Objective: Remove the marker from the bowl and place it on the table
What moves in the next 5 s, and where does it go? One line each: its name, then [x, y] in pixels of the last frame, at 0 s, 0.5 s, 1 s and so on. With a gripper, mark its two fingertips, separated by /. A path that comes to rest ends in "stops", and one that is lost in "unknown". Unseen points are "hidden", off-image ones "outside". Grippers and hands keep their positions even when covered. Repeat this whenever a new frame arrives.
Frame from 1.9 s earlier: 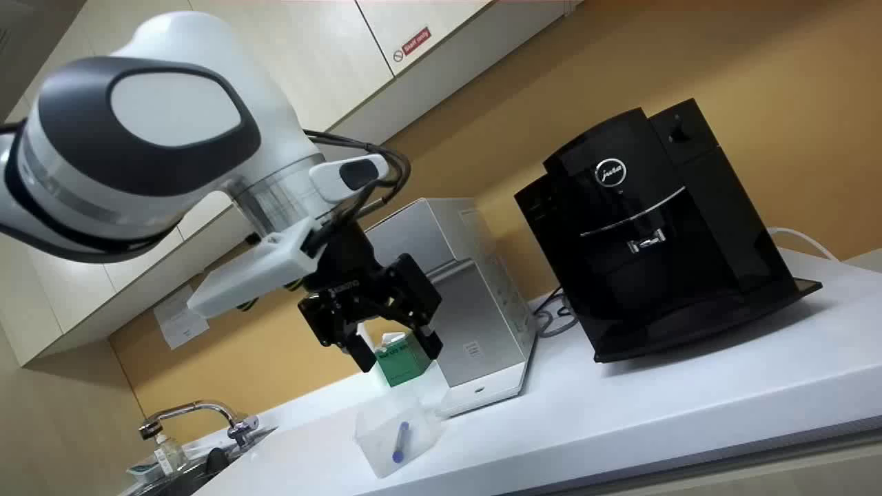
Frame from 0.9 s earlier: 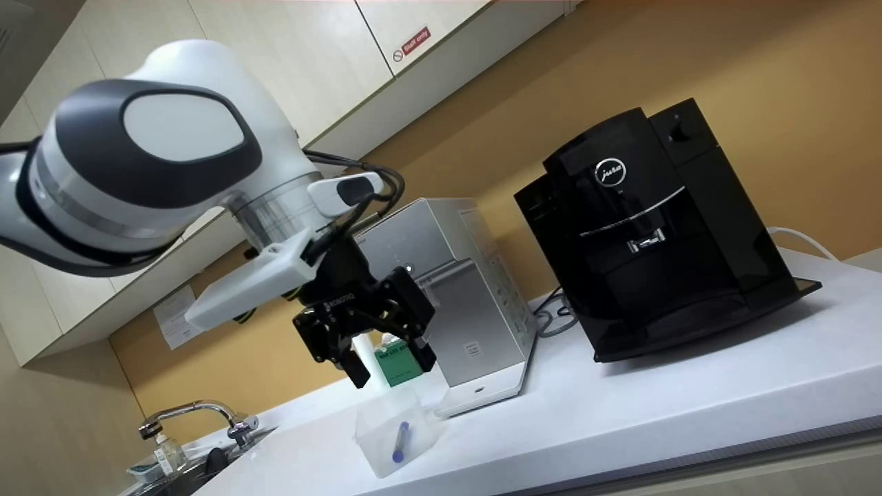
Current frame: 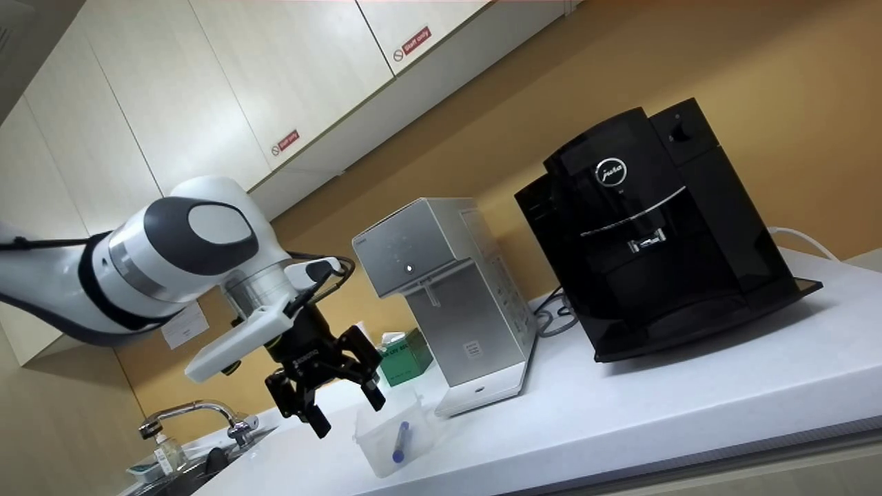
gripper: [379, 407]/[327, 432] [380, 409]/[330, 435] [357, 401]/[315, 430] [357, 400]/[319, 426] [359, 403]/[321, 427] [368, 404]/[331, 423] [380, 404]/[344, 421] [391, 393]/[357, 409] [402, 391]/[370, 405] [405, 396]/[373, 409] [413, 409]/[381, 422]

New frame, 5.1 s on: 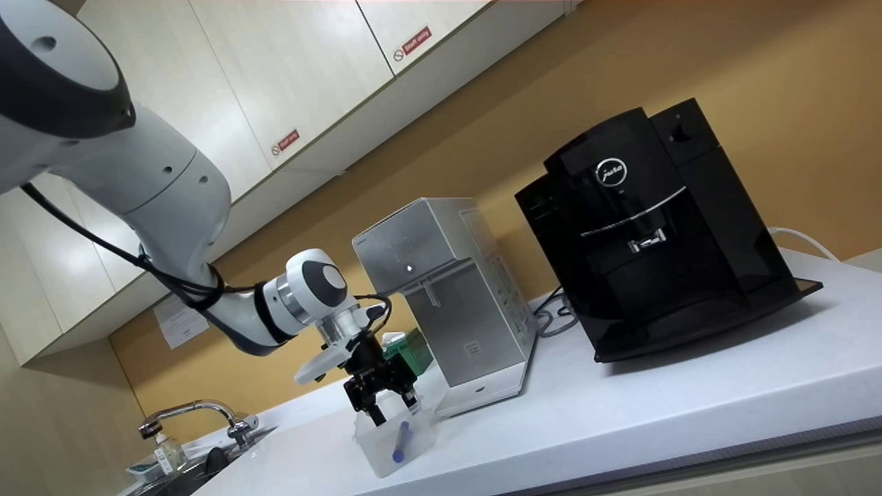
blue-capped marker: [401, 442] [402, 442] [402, 442] [395, 443] [392, 434] [380, 407] [371, 382] [380, 373] [389, 365] [407, 361] [449, 365]
gripper: [416, 413]/[384, 426] [418, 430]/[386, 440] [412, 438]/[386, 444] [404, 446]/[394, 448] [399, 440]/[391, 442] [384, 408]/[377, 410] [377, 382]/[370, 386] [389, 367]/[382, 371] [392, 366]/[385, 370] [414, 360]/[407, 365] [458, 366]/[450, 371]

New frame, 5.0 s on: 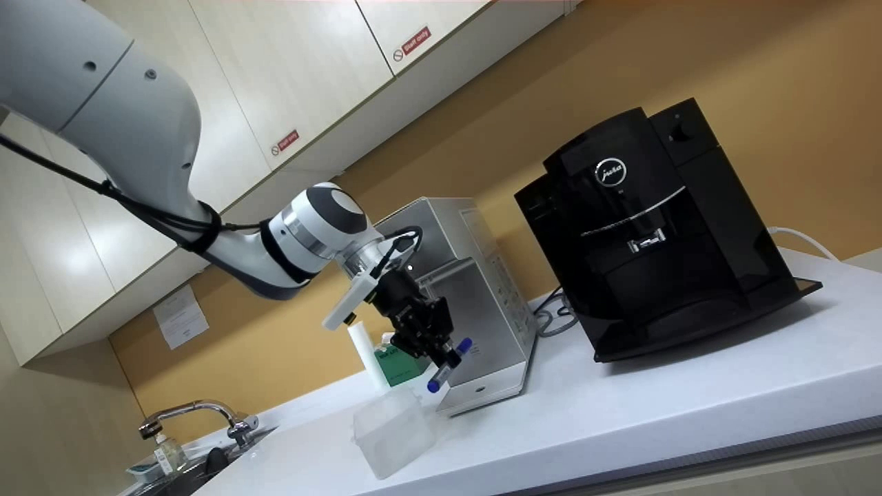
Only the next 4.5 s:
blue-capped marker: [449, 365] [446, 377] [443, 390] [444, 407] [445, 425] [446, 444] [446, 450] [446, 454] stops
gripper: [458, 366]/[450, 371] [458, 376]/[449, 381] [452, 386]/[444, 391] [452, 426]/[442, 431] [450, 439]/[440, 442] [455, 447]/[445, 450] [460, 457]/[449, 459] [455, 458]/[445, 460] [461, 453]/[440, 458] [464, 417]/[425, 427]

